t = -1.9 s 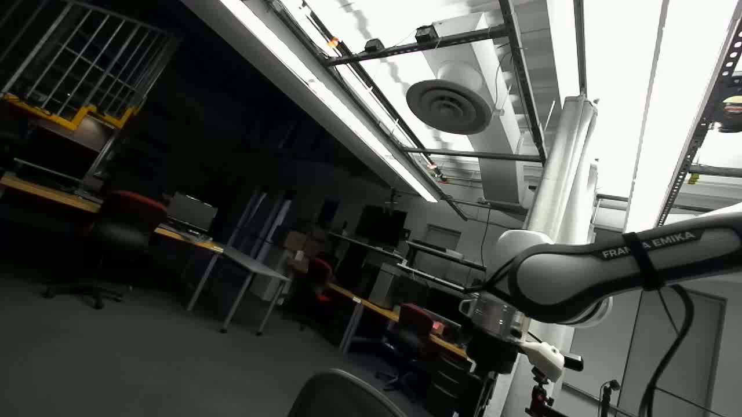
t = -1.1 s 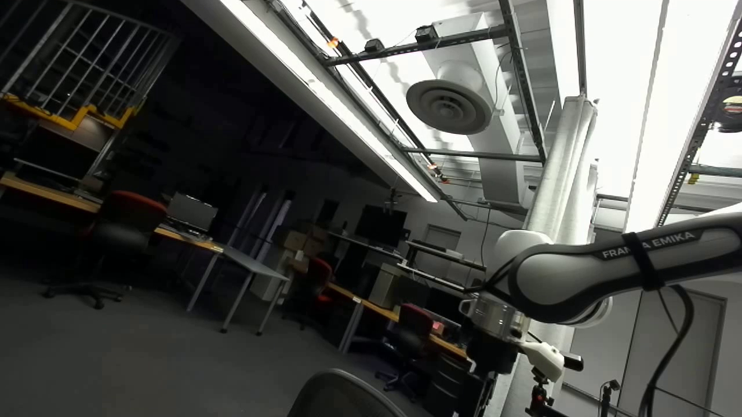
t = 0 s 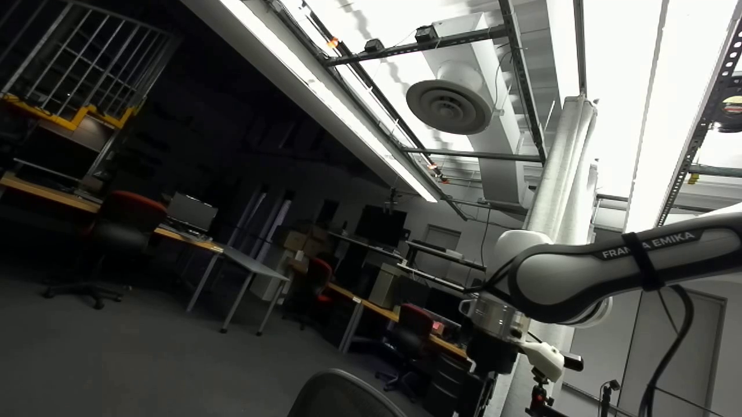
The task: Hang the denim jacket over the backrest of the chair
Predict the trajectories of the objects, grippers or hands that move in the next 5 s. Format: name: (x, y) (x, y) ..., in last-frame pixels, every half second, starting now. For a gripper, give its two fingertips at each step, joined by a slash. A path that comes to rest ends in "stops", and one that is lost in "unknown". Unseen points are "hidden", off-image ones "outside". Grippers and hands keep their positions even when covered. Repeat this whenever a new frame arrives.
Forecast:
gripper: outside outside outside (393, 416)/outside outside outside outside outside outside outside outside

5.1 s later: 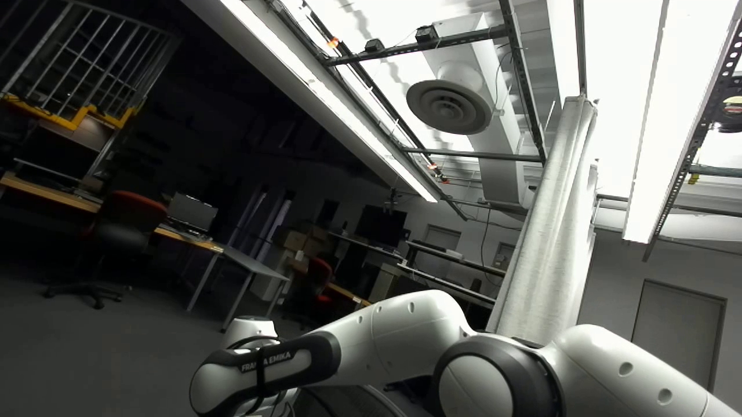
blue denim jacket: hidden hidden hidden hidden hidden (213, 399) (223, 387) (245, 372) (286, 357) (324, 342) (361, 337)
gripper: outside outside outside outside (210, 405)/(208, 405) (235, 351)/(233, 351) (266, 308)/(264, 307) (306, 274)/(304, 273) (352, 250)/(350, 249) (391, 231)/(389, 230) (430, 224)/(428, 223)

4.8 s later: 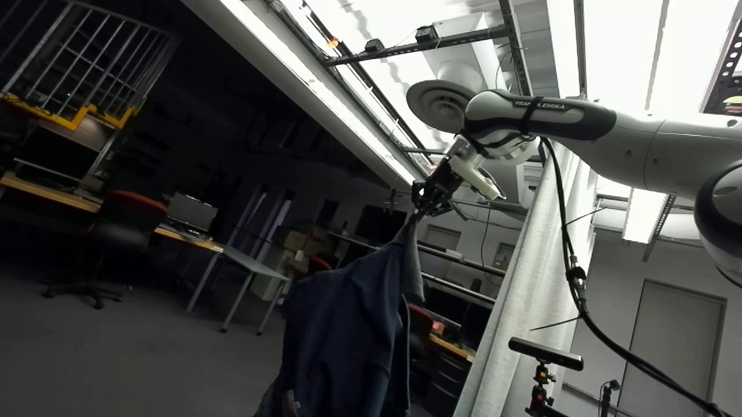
blue denim jacket: (350, 337) (378, 336) (379, 348) (354, 371) (357, 373) (369, 371) (366, 376) (359, 382) (353, 388) (350, 390) (348, 392)
gripper: (414, 224)/(412, 223) (449, 224)/(448, 224) (449, 244)/(448, 244) (409, 304)/(408, 303) (425, 303)/(424, 302) (438, 300)/(437, 299) (462, 311)/(461, 310) (448, 351)/(447, 350) (414, 385)/(413, 385) (412, 402)/(401, 399) (423, 393)/(396, 384)

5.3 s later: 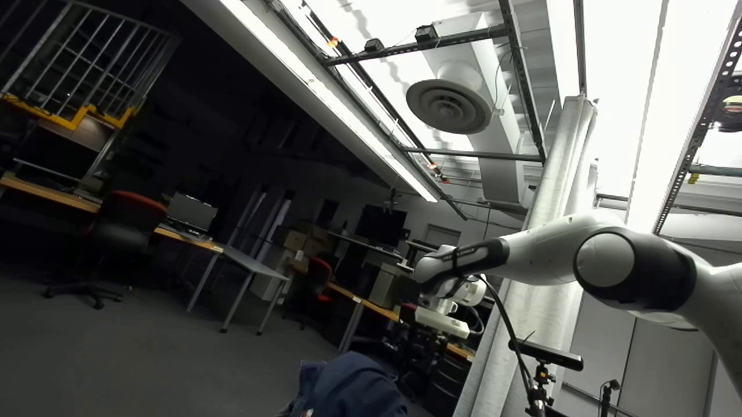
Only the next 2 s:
gripper: (426, 371)/(397, 361) (419, 339)/(392, 328) stops

